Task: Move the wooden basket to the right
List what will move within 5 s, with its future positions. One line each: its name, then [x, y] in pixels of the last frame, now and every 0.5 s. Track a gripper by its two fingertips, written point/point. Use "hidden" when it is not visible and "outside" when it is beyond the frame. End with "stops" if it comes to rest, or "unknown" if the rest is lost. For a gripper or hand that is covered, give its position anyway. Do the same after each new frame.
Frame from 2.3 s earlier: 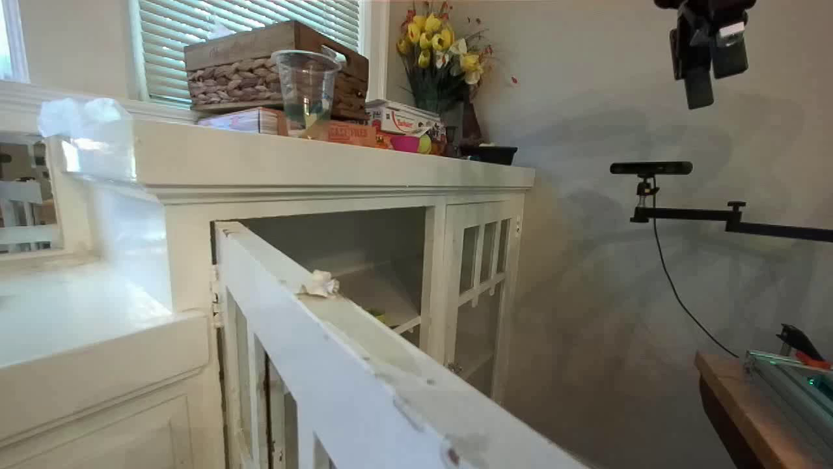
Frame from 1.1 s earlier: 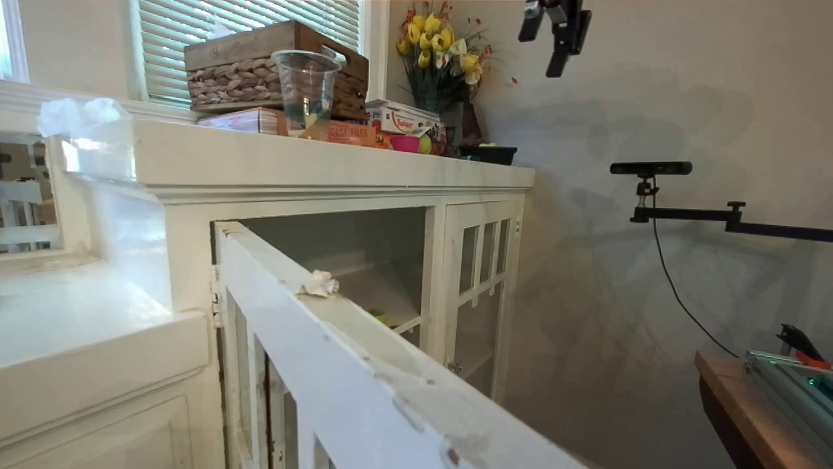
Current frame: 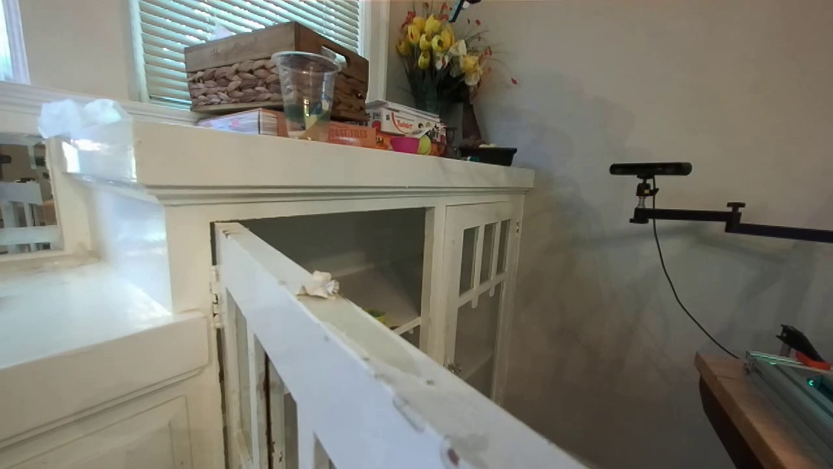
gripper: [451, 20]/outside [453, 20]/outside [449, 22]/[406, 2] [423, 54]/[387, 32] [396, 63]/[364, 39] [384, 61]/[353, 36] [383, 62]/[354, 37] [378, 75]/[354, 54] [372, 71]/[349, 51] [370, 69]/[341, 46] [362, 67]/[332, 44]

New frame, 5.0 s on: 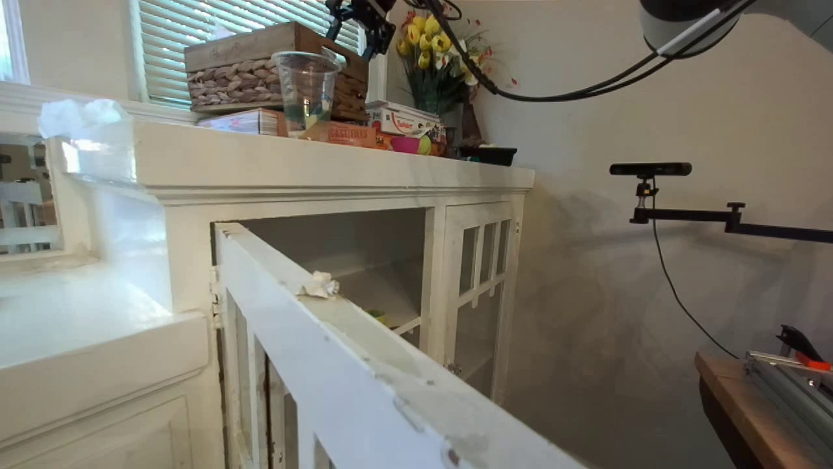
wooden woven basket: [277, 76] [277, 76] [277, 76] [277, 76] [277, 76] [276, 75] [272, 74] [261, 71] [253, 69] [270, 59] [293, 37]
gripper: [362, 67]/[332, 44] [371, 47]/[333, 18] [376, 36]/[337, 6] [376, 55]/[334, 32] [374, 61]/[329, 43] [364, 80]/[331, 68] [354, 83]/[340, 78] [349, 79]/[341, 75] [351, 78]/[343, 75] [362, 72]/[355, 69] [378, 42]/[371, 39]

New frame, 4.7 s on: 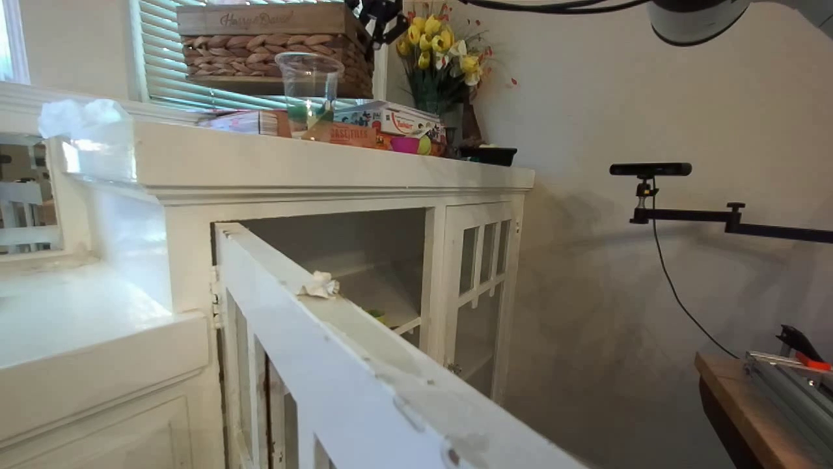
wooden woven basket: [279, 51] [305, 25] [337, 31] [373, 46] [384, 61] [393, 76] [395, 80] stops
gripper: [368, 59]/[361, 56] [389, 34]/[382, 30] [411, 40]/[405, 37] [437, 52]/[432, 50] [453, 64]/[448, 62] [450, 82]/[445, 80] [450, 85]/[445, 83] [452, 86]/[447, 84] [457, 81]/[443, 74] [466, 65]/[441, 52] [487, 11]/outside

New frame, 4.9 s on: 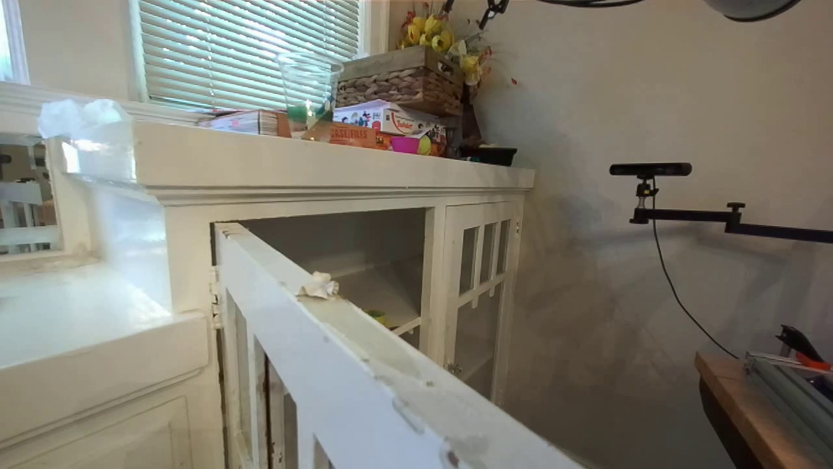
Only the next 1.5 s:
gripper: [480, 28]/[449, 13] outside outside outside

